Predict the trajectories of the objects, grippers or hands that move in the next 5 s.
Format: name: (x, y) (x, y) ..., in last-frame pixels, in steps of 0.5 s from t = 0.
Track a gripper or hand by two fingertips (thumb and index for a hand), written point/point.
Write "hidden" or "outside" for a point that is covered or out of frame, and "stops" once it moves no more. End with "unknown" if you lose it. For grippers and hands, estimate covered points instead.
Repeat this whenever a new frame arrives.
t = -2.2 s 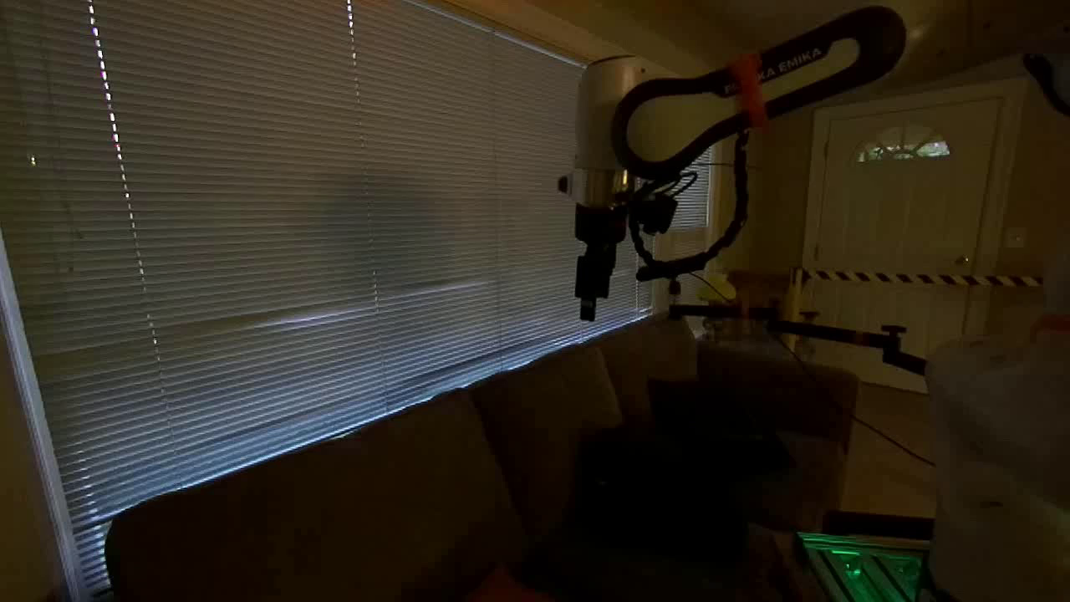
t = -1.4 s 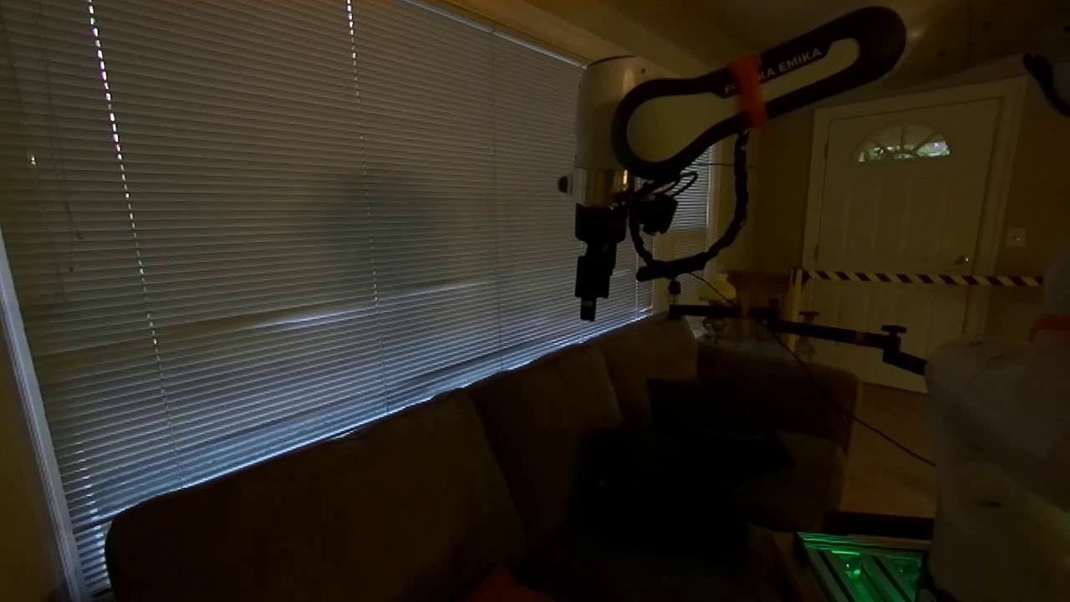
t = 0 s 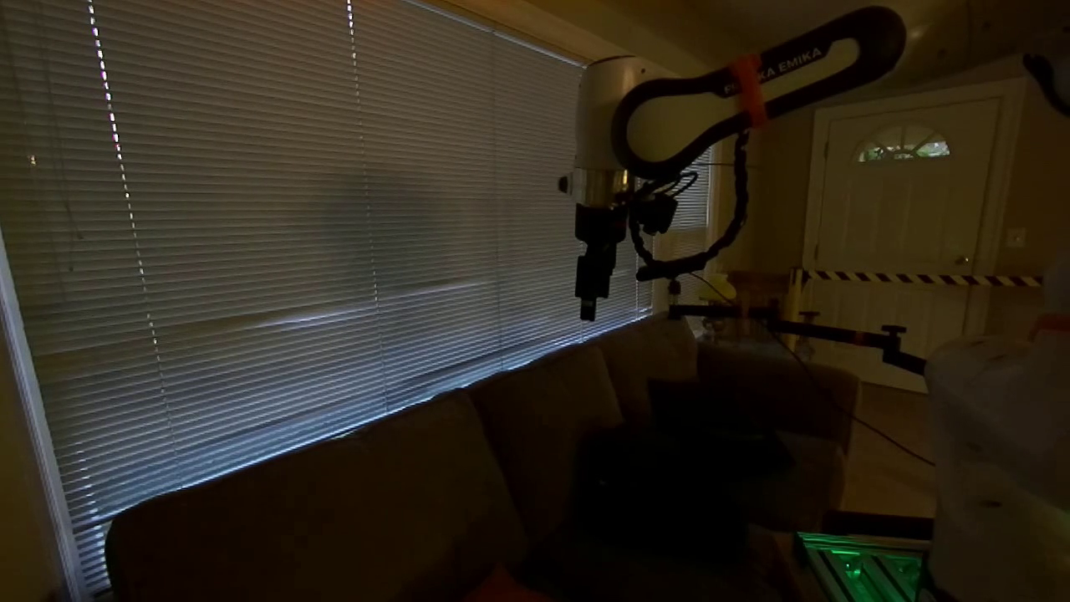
gripper: (601, 297)/(589, 319) (597, 295)/(585, 317) (560, 278)/(556, 295) (506, 281)/(517, 291) (467, 309)/(483, 310) (421, 353)/(433, 353) (417, 355)/(429, 355) (434, 428)/(461, 415) (403, 485)/(423, 453) (369, 513)/(370, 473) (379, 547)/(363, 510)

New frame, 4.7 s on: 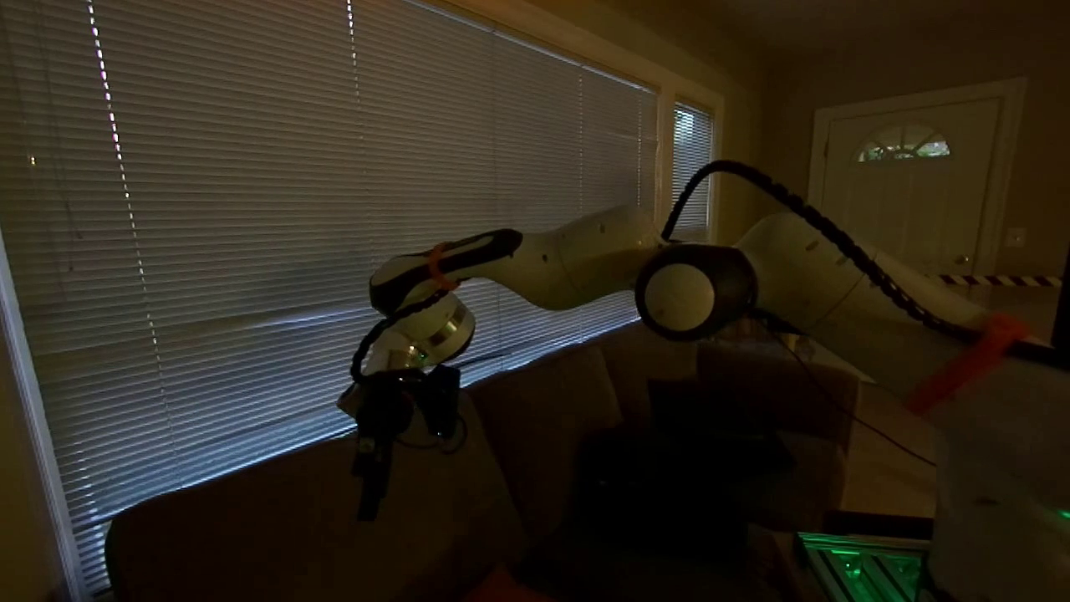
human hand: outside outside (1001, 234)/(986, 244) (1007, 276)/(993, 286) (1028, 311)/(1016, 319) outside outside outside (1010, 302)/(997, 312) (1020, 309)/(1006, 319) outside
gripper: (370, 520)/(366, 479) (381, 565)/(360, 530) (377, 600)/(348, 565) outside/(358, 573) outside outside outside outside outside outside outside

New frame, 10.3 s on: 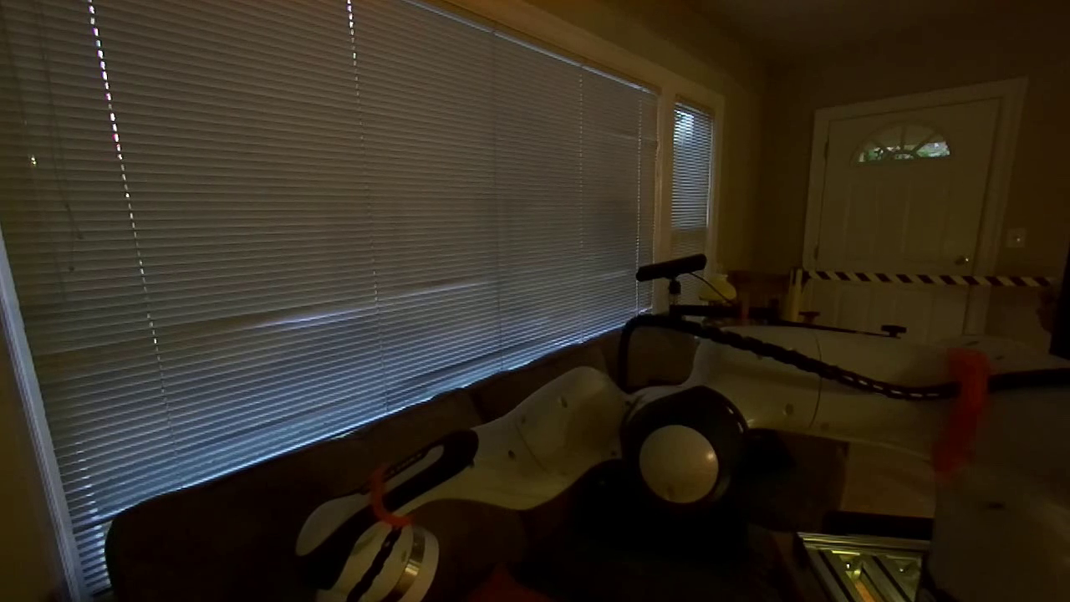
human hand: (1053, 294)/(1042, 306) (1053, 294)/(1042, 306) (1048, 280)/(1037, 292) (1053, 278)/(1043, 289) outside (1035, 229)/(1021, 239) (1005, 233)/(991, 243) (996, 241)/(981, 251) (1020, 247)/(1007, 258) stops

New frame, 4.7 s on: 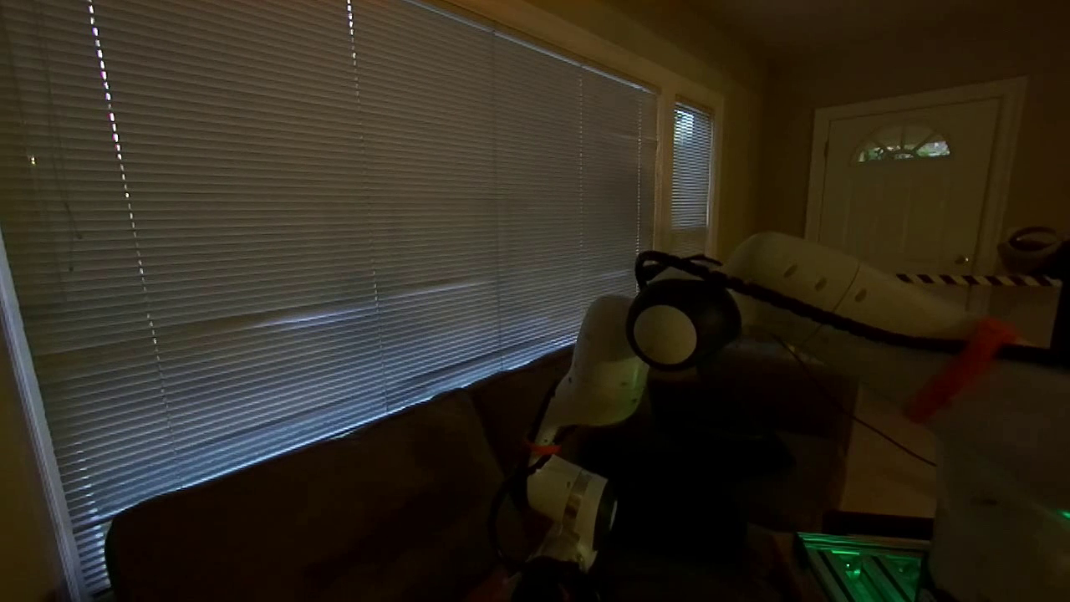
human hand: (1015, 247)/(1000, 256) (1013, 246)/(998, 254) (1011, 239)/(996, 247) (961, 240)/(946, 248) (918, 242)/(903, 251) (925, 236)/(909, 244) (918, 237)/(903, 244) outside outside outside outside

